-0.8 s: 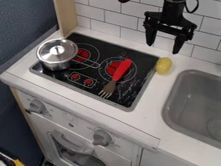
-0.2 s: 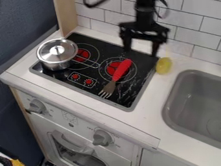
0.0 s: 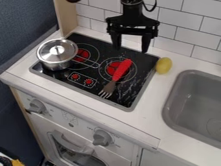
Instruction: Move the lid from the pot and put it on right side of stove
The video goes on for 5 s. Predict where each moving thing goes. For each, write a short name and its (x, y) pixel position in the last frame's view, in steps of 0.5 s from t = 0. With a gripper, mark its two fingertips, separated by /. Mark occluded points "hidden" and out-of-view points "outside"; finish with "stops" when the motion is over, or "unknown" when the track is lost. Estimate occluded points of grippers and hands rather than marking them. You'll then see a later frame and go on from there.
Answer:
round silver lid: (57, 51) (57, 51) (57, 51) (57, 51) (57, 51) (57, 51) (56, 52) (57, 51) (64, 42) (100, 41) (147, 58)
black robot gripper: (117, 49)/(144, 53) (79, 44)/(109, 44) (64, 47)/(92, 45) (50, 51)/(76, 46) (42, 54)/(65, 48) (45, 56)/(64, 52) (51, 56)/(61, 53) (56, 54)/(60, 53) (63, 44)/(68, 43) (98, 42)/(103, 42) (143, 61)/(148, 61)

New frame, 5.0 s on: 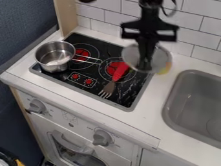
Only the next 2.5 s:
round silver lid: (147, 58) (159, 82) (158, 95) (158, 98) (156, 100) (152, 99)
black robot gripper: (143, 61)/(148, 61) (154, 84)/(160, 85) (153, 97)/(160, 99) (153, 99)/(159, 101) (147, 97)/(161, 99) (137, 89)/(164, 95)

